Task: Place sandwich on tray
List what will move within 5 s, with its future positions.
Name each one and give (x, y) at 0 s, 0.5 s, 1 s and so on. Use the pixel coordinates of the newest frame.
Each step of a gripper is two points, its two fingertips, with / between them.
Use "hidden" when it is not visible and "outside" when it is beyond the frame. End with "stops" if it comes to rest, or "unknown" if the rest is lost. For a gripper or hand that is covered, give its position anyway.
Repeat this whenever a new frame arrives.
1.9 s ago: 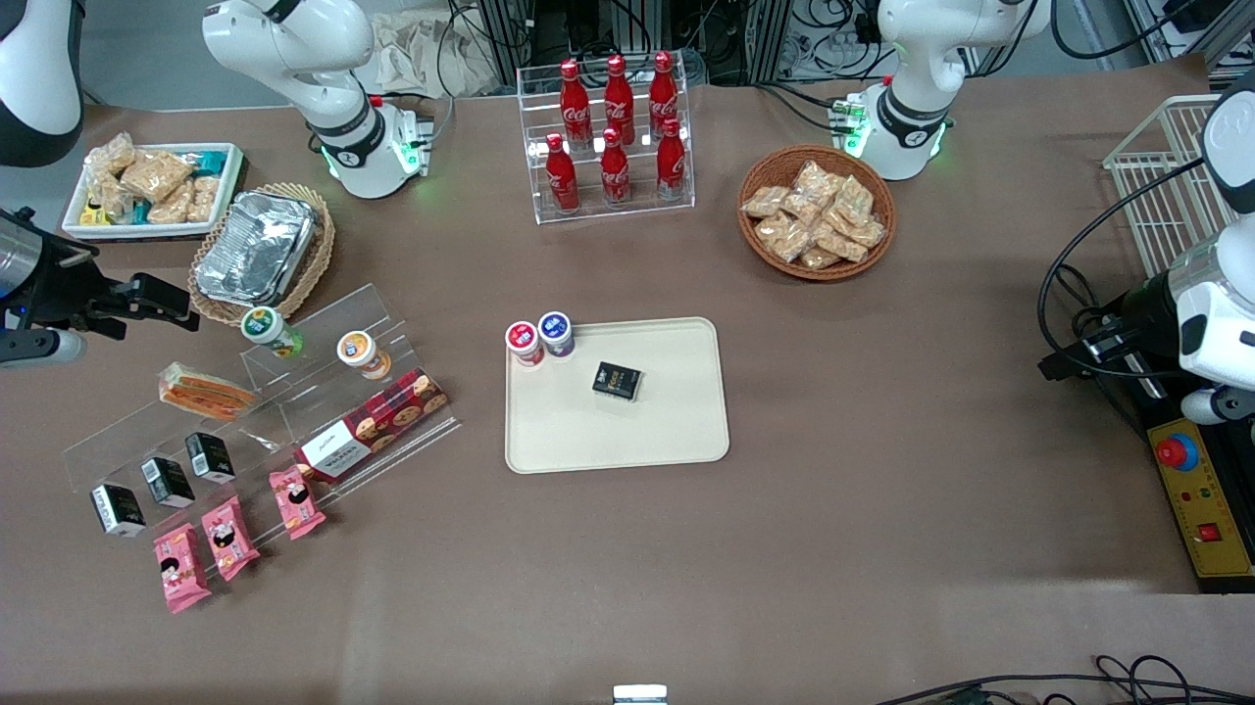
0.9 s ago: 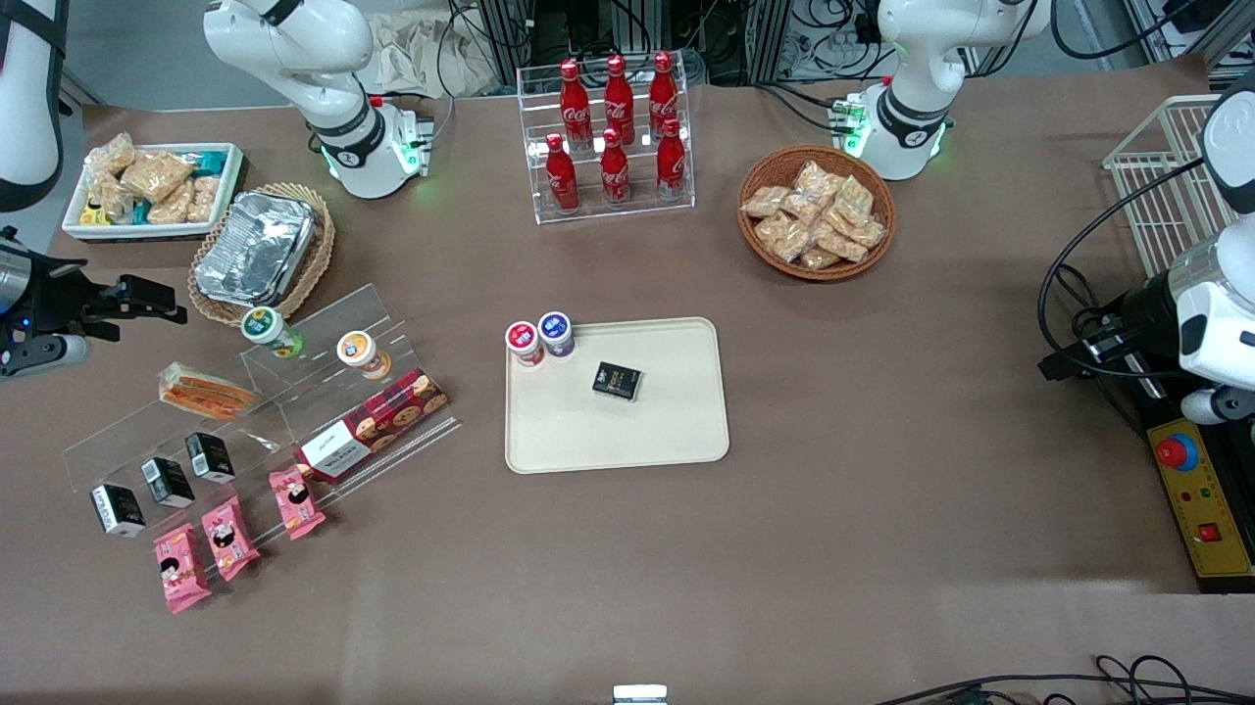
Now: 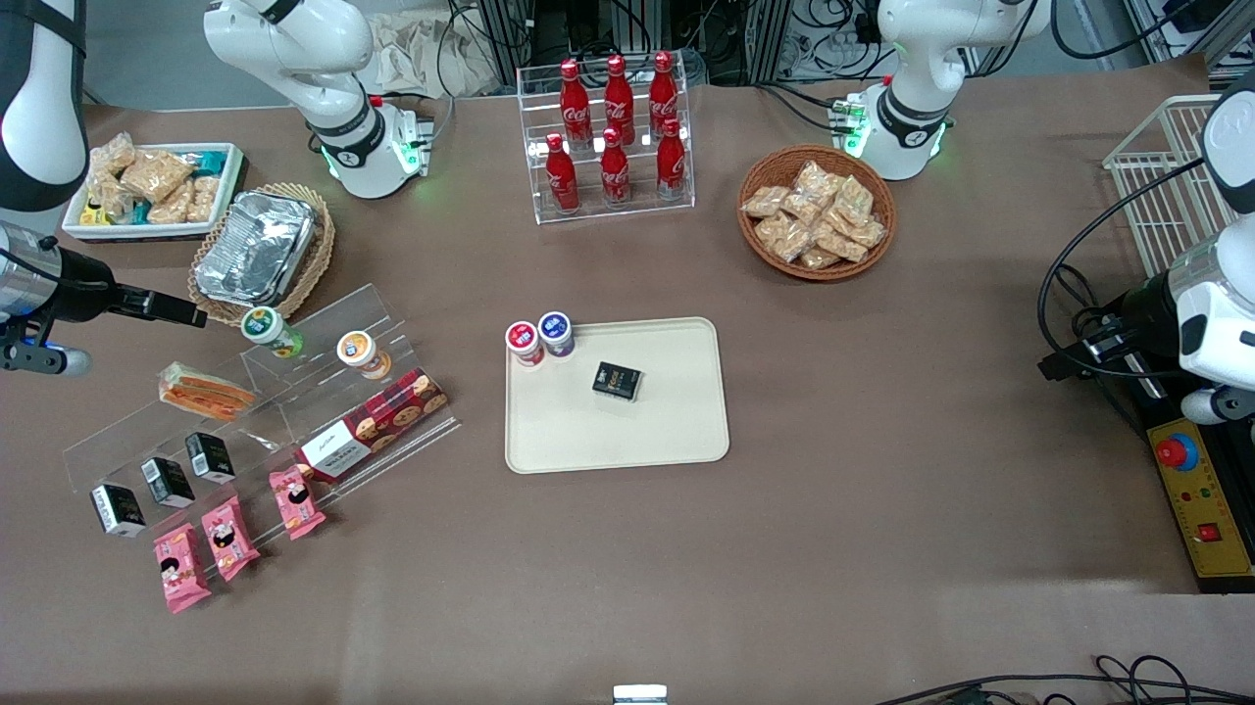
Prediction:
wrapped triangular sandwich: (204, 392) (204, 392) (204, 392) (204, 392) (204, 392) (204, 392) (202, 395) (181, 389) (156, 381) (198, 375) (257, 369)
gripper: (146, 311)/(202, 320) (139, 306)/(194, 327) (147, 320)/(180, 367) (176, 351)/(179, 409) (171, 361)/(161, 418) (182, 365)/(172, 421) (186, 378)/(179, 414) (171, 392)/(165, 416) (125, 374)/(129, 398) (164, 355)/(179, 374) (242, 346)/(265, 357)

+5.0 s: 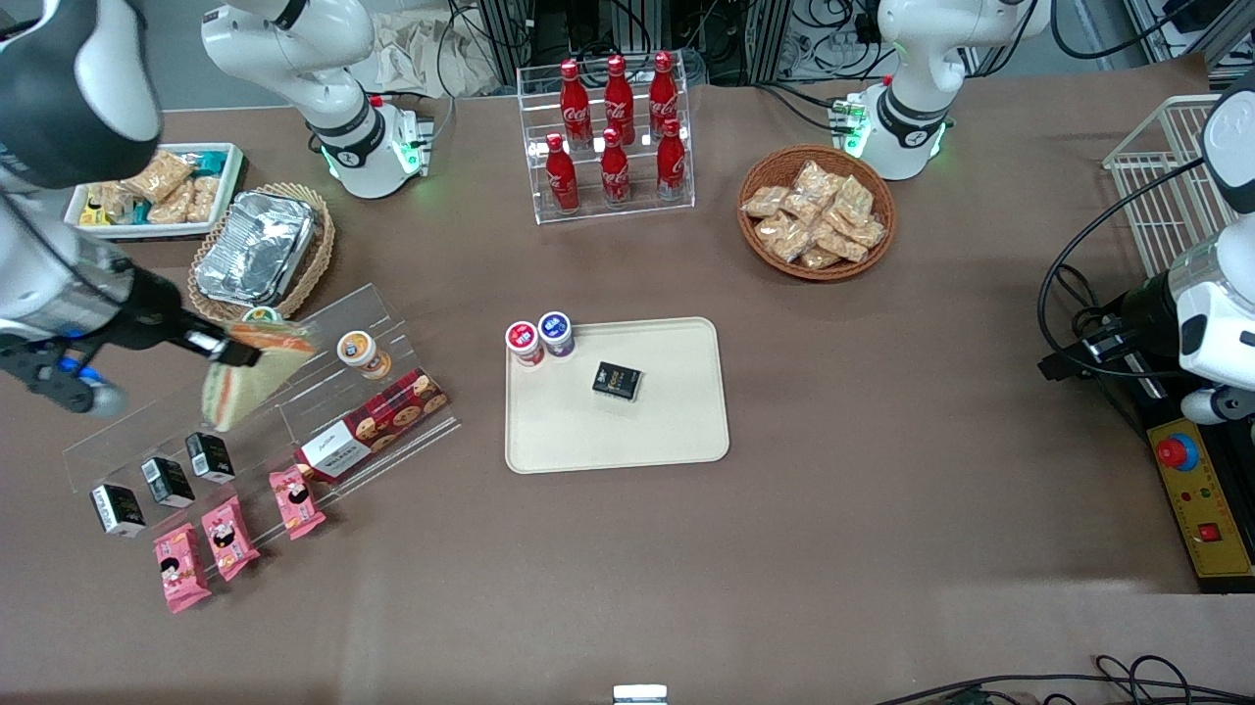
wrapped triangular sandwich: (251, 370) (333, 360) (413, 389) (495, 432) (562, 443) (602, 438) stops
gripper: (234, 347)/(256, 359) (315, 333)/(343, 337) (404, 340)/(432, 334) (453, 417)/(472, 396) (545, 422)/(554, 399) (568, 432)/(574, 409) (564, 432)/(571, 404) (563, 442)/(576, 390) (514, 433)/(551, 382) (363, 434)/(419, 388) (227, 409)/(290, 387)

